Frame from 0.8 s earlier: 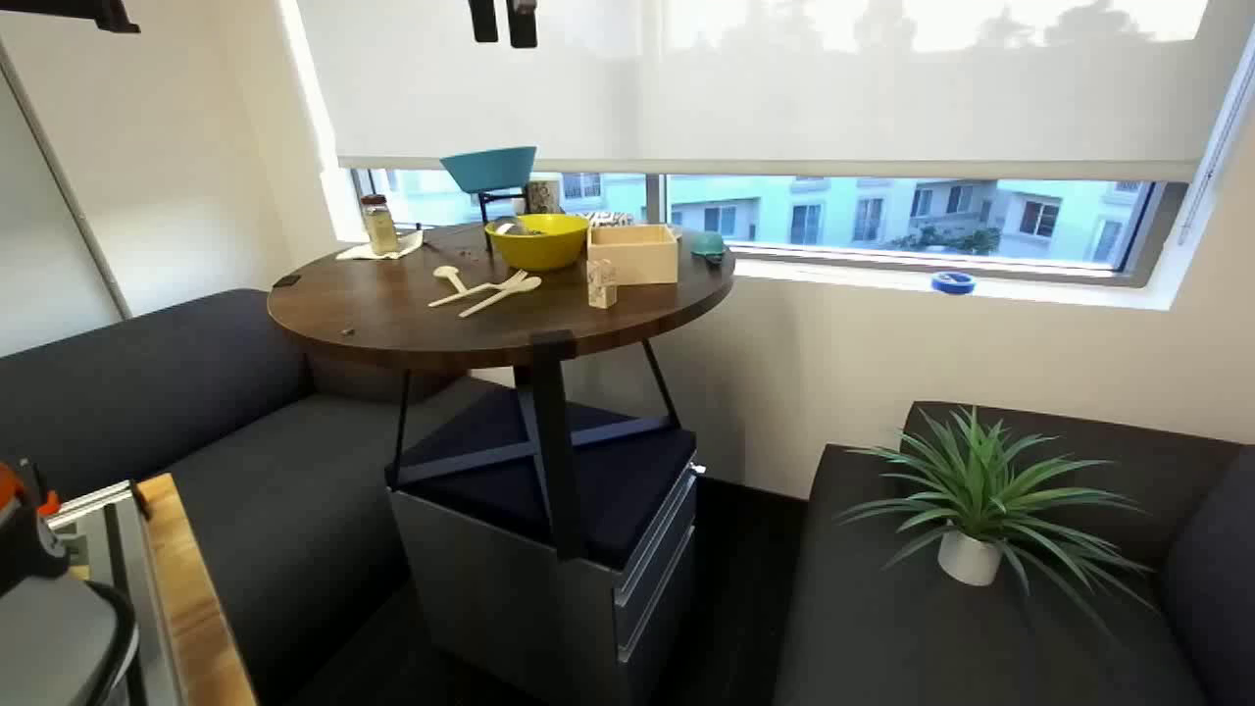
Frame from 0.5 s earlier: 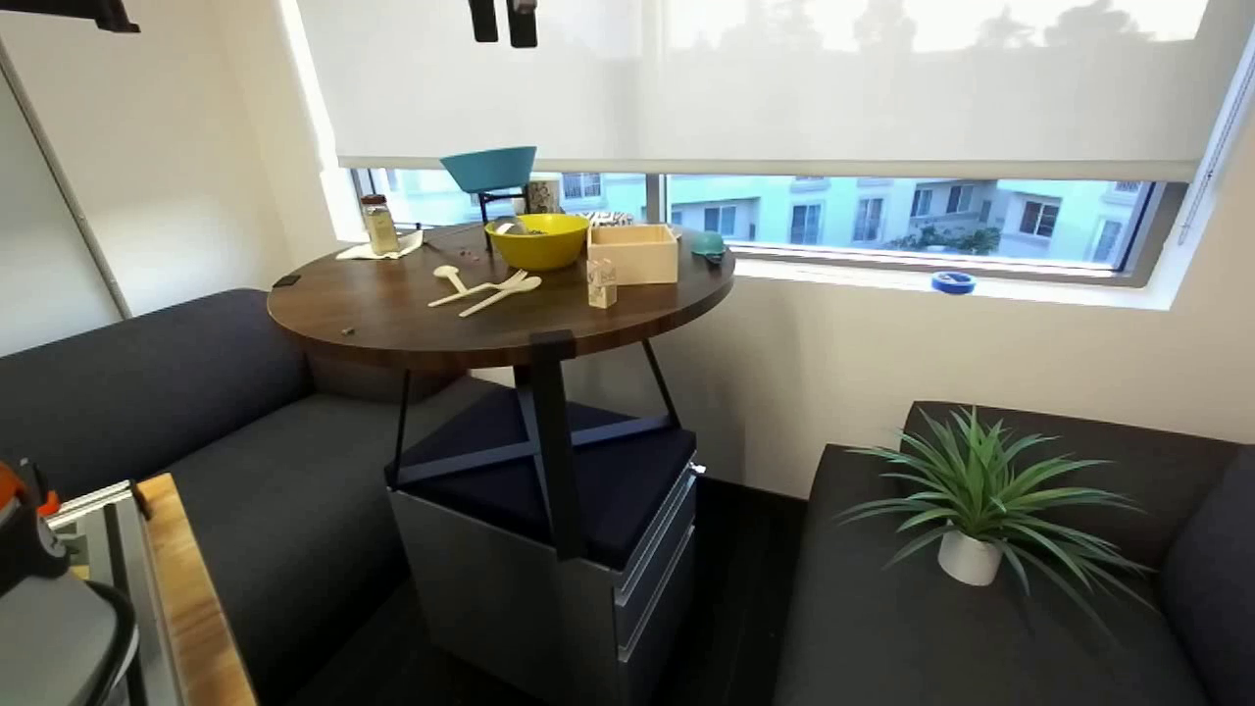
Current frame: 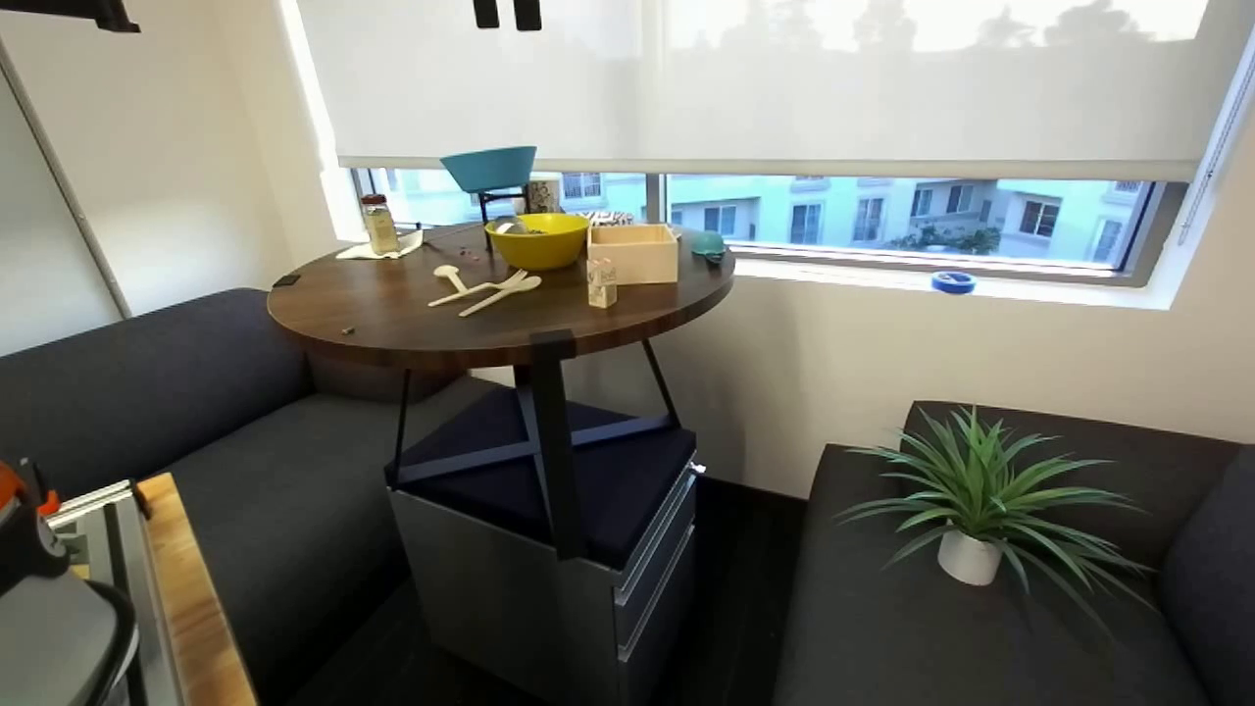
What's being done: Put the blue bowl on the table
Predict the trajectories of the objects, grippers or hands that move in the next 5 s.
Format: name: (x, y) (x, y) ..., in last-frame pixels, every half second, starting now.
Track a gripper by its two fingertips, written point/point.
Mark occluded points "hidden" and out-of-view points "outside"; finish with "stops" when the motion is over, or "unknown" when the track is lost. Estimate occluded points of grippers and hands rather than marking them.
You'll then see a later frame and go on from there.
gripper: (530, 32)/(492, 32) (497, 14)/(449, 16) (493, 68)/(453, 62) (519, 131)/(489, 117) (529, 133)/(499, 120) (530, 133)/(499, 120) (527, 145)/(498, 129) (523, 163)/(496, 145) (521, 171)/(506, 161) (517, 169)/(516, 168) (518, 170)/(517, 169)

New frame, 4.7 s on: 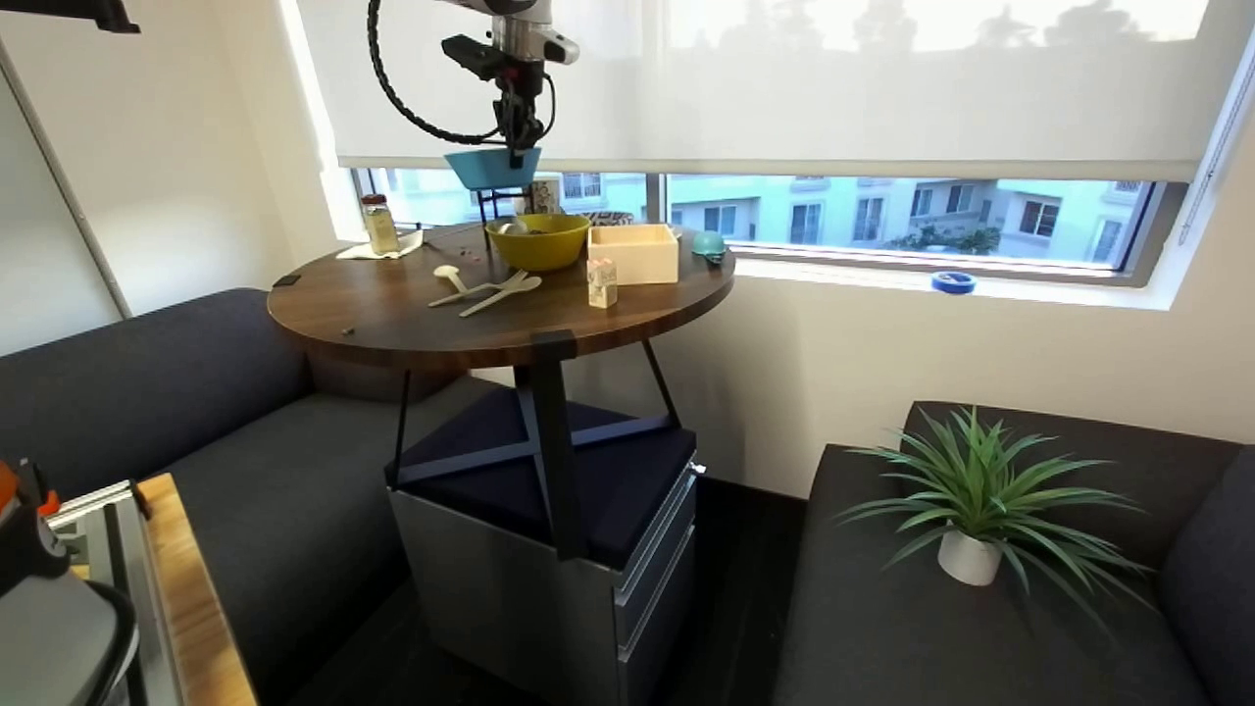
blue bowl: (494, 167) (467, 163) (439, 160) (413, 159) (399, 183) (385, 208) (382, 229) (384, 246) stops
gripper: (517, 170)/(516, 168) (521, 168)/(520, 167) (509, 151)/(507, 150) (455, 168)/(452, 166) (438, 198)/(435, 196) (438, 206)/(435, 204) (431, 234)/(428, 233) (438, 247)/(435, 246) (447, 250)/(427, 243) (480, 205)/(429, 187) (512, 160)/(458, 142)

